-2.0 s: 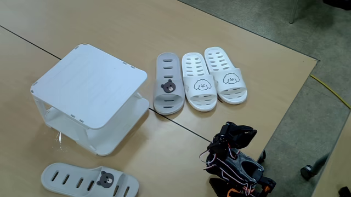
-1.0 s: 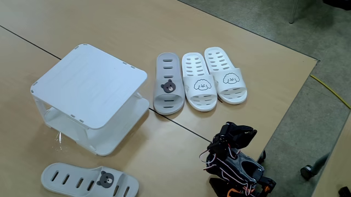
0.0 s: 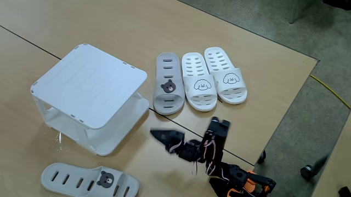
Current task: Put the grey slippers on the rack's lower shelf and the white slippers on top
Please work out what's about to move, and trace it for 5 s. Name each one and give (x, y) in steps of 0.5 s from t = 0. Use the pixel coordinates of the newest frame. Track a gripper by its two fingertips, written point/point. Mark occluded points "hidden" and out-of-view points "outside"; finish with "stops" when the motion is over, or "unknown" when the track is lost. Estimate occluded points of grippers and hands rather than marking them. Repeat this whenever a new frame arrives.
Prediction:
grey bear slipper: (90, 182) (90, 182) (90, 182) (93, 180) (99, 176) (124, 160) (125, 138) (102, 129) (87, 123) stops
gripper: (150, 129)/(150, 129) (139, 176)/(139, 177) (114, 181)/(116, 188) (97, 175)/(99, 182) (101, 169)/(101, 170) (135, 150)/(135, 150) (138, 127)/(138, 128) (109, 122)/(109, 122) (89, 113)/(89, 113) (90, 117)/(92, 124) (99, 120)/(101, 127)

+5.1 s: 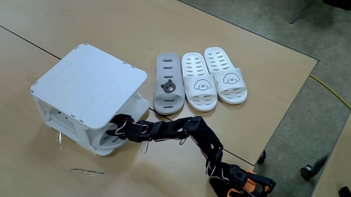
grey bear slipper: (168, 84) (168, 84) (168, 84) (168, 84) (168, 84) (168, 83) (167, 86) (166, 95) (165, 104) (156, 107) (137, 104)
gripper: (101, 120)/(104, 128) (126, 116)/(126, 116) (148, 133)/(148, 133) (170, 100)/(170, 101) (169, 92)/(167, 99) (166, 78)/(164, 85) (167, 72)/(167, 72) (179, 62)/(179, 62) (182, 93)/(182, 93) (156, 113)/(156, 113) (138, 108)/(138, 109)

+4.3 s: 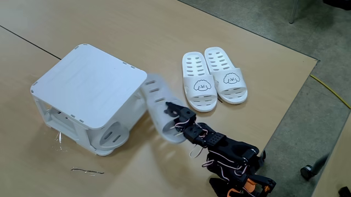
grey bear slipper: (164, 109) (145, 105) (126, 102) (110, 99) (111, 101) stops
white puppy slipper: (199, 82) (199, 82) (199, 82) (199, 82) (199, 82) (199, 82) (199, 82) (199, 82) (199, 82) (200, 76) (203, 53)
gripper: (165, 102)/(165, 103) (149, 118)/(149, 119) (124, 103)/(124, 103) (118, 90)/(118, 90) (122, 93)/(123, 102) (146, 93)/(146, 96) (175, 103)/(175, 103) (202, 99)/(202, 99) (202, 84)/(199, 90) (203, 71)/(203, 71) (208, 42)/(207, 42)

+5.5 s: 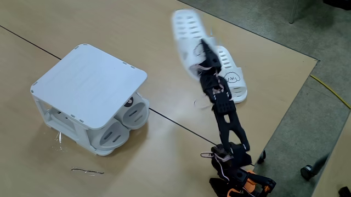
white puppy slipper: (194, 46) (142, 86) (97, 97) (76, 93) stops
gripper: (200, 40)/(200, 40) (152, 76)/(152, 76) (102, 80)/(102, 80) (84, 80)/(84, 81) (86, 82)/(87, 91) (99, 83)/(100, 94) (143, 71)/(143, 71) (172, 97)/(171, 97) (226, 94)/(226, 94) (233, 86)/(231, 90) (234, 72)/(231, 77)

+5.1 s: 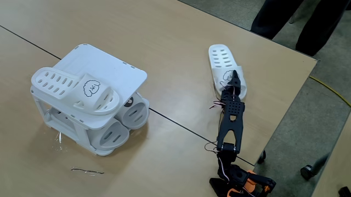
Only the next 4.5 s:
white puppy slipper: (227, 73) (223, 65) (229, 26) (183, 40) (137, 54) (100, 66) (100, 68) stops
gripper: (234, 70)/(231, 75) (230, 58)/(230, 58) (236, 23)/(236, 24) (181, 21)/(181, 22) (138, 37)/(138, 38) (114, 56)/(114, 56) (110, 58)/(110, 67) (118, 64)/(118, 74) (145, 54)/(145, 54) (226, 87)/(226, 87)

